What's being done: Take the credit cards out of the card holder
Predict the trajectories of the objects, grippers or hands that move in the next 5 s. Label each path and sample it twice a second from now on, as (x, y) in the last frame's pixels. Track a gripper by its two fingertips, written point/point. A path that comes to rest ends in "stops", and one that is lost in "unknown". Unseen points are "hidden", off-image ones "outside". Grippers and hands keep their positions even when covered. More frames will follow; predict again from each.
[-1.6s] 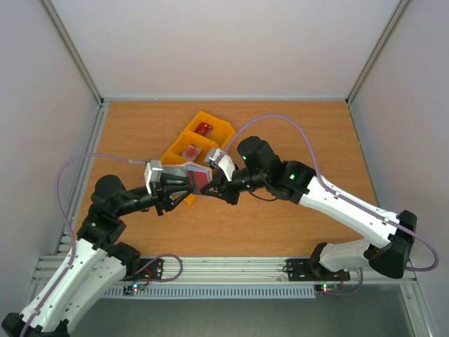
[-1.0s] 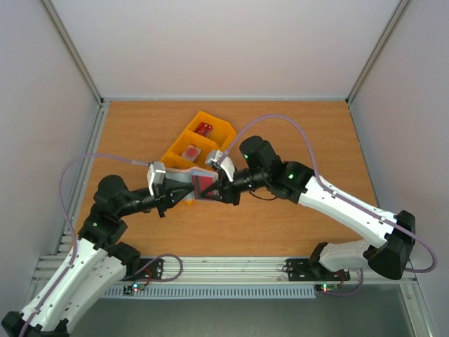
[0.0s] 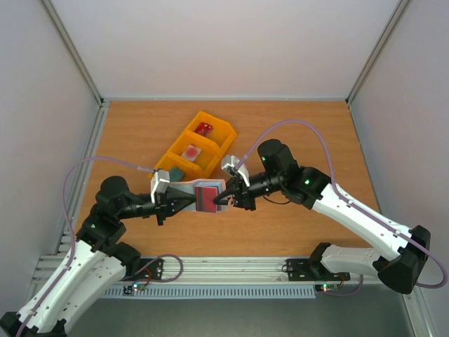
pink card holder: (199, 195) (198, 196) (197, 196) (197, 197) (199, 197) (200, 197) (202, 199) (203, 201) stops
robot's right gripper: (215, 201)/(214, 196) (218, 203)/(218, 198) (212, 201)/(212, 197) (211, 204)/(210, 198) (216, 200)/(216, 195) (216, 201)/(215, 197) (217, 203)/(216, 198) (219, 204)/(218, 199) (224, 203)/(223, 199) (226, 204)/(225, 199) (222, 201)/(221, 197)

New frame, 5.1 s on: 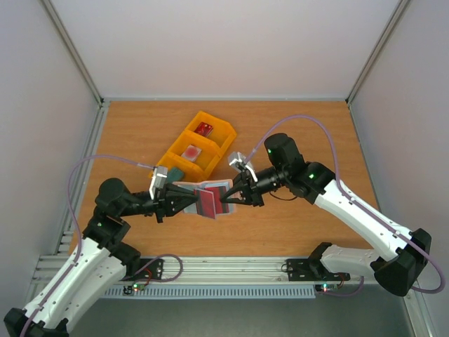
pink card holder: (205, 199) (206, 199) (207, 200) (208, 201) (209, 200) (213, 198) (212, 196) (207, 193) (199, 192) (198, 191) (199, 189)
red card with black stripe: (205, 204) (206, 204) (205, 206) (204, 207) (203, 207) (201, 204) (201, 203) (200, 200) (200, 197) (200, 196) (201, 194)
robot's right gripper: (221, 200)/(220, 196) (223, 202)/(222, 198) (226, 203)/(225, 199) (227, 204)/(226, 199) (223, 202)/(222, 197) (222, 200)/(220, 196) (221, 200)/(219, 196) (219, 195)/(218, 191) (216, 200)/(213, 188) (212, 193)/(210, 185) (211, 189)/(211, 185)

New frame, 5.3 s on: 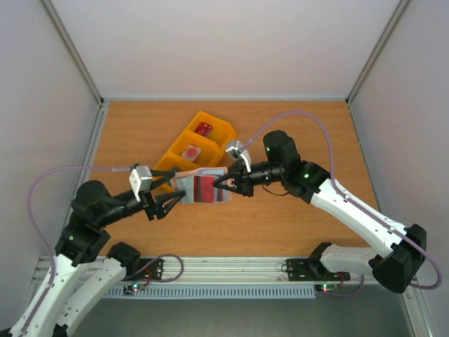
pink card holder: (201, 185) (200, 182) (199, 185) (199, 190) (202, 192) (205, 193) (217, 201) (230, 210) (236, 211) stops
robot's left gripper: (175, 173)/(184, 191) (190, 184)/(193, 195) (190, 182)/(194, 191) (195, 194)/(196, 196) (195, 197)/(195, 197) (193, 195)/(193, 195) (186, 186)/(186, 186) (188, 190)/(188, 190) (192, 186)/(192, 186) (197, 181)/(197, 181) (198, 183)/(198, 183)
robot's right gripper: (214, 184)/(215, 180) (215, 179)/(215, 175) (213, 185)/(213, 181) (211, 189)/(210, 185) (213, 193)/(213, 188) (220, 193)/(219, 189) (236, 184)/(237, 181) (240, 206)/(242, 206) (250, 201)/(259, 203) (232, 192)/(239, 163) (209, 192)/(210, 180)

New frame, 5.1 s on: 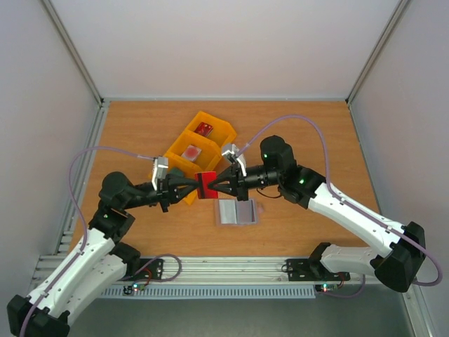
red card with black stripe: (207, 185) (218, 182) (229, 178) (235, 176) (236, 176) (242, 171) (239, 161) (227, 154) stops
yellow three-compartment bin: (194, 157) (194, 157) (194, 157) (194, 157) (197, 166) (199, 170) stops
robot's left gripper: (199, 183)/(199, 183) (173, 150)/(193, 158) (146, 154)/(167, 161) (157, 167)/(165, 171) (161, 168)/(162, 169) (164, 163)/(164, 164) (166, 153)/(169, 163) (158, 128)/(170, 148) (148, 140)/(169, 152) stops
robot's right gripper: (208, 186)/(208, 185) (227, 167)/(227, 166) (237, 174)/(237, 173) (237, 176)/(237, 175) (237, 175)/(238, 174) (244, 172)/(244, 171) (239, 148)/(240, 147) (226, 143)/(226, 142) (229, 145)/(229, 145) (228, 145)/(228, 145) (231, 150)/(228, 143)

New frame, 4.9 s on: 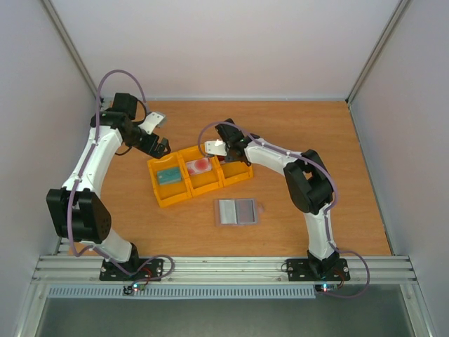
robot's left gripper: (149, 141)/(169, 152) (149, 143)/(169, 153) (150, 143)/(170, 154) (150, 145)/(170, 155) (151, 147)/(171, 157) (151, 147)/(171, 157) (152, 148)/(172, 158) (181, 184)/(193, 201) (197, 210)/(190, 236) (215, 207)/(202, 229) (215, 217)/(208, 226)
robot's right gripper: (230, 149)/(227, 144) (232, 154)/(226, 141) (228, 146)/(225, 129) (226, 145)/(227, 139) (228, 156)/(229, 153) (233, 135)/(238, 127) (255, 202)/(269, 190) (258, 212)/(269, 203) (245, 207)/(255, 200) (241, 211)/(251, 206) (236, 214)/(247, 209)

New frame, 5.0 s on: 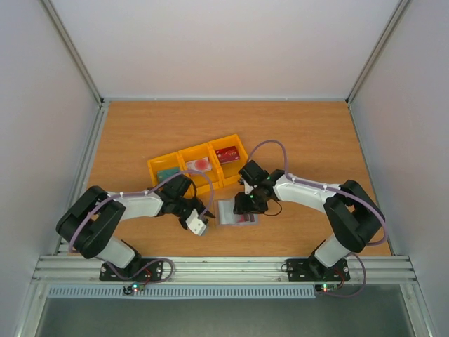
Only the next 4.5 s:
pink card holder: (237, 211) (237, 211) (237, 211) (237, 211) (238, 211) (241, 210) (240, 210) (233, 213) (232, 212) (232, 200)
robot's left gripper: (215, 218)/(209, 227) (215, 220)/(209, 228) (215, 220)/(209, 228) (215, 218)/(209, 228) (217, 210)/(212, 221) (217, 185)/(226, 196) (222, 204)/(236, 209) (222, 203)/(236, 207) (228, 204)/(228, 204) (222, 189)/(222, 189)
robot's right gripper: (235, 215)/(246, 210) (220, 217)/(230, 212) (230, 213)/(240, 208) (247, 205)/(263, 195) (251, 212)/(261, 207) (255, 209)/(257, 209) (255, 210)/(256, 209) (251, 209)/(252, 208) (248, 210)/(251, 208) (251, 198)/(267, 177)

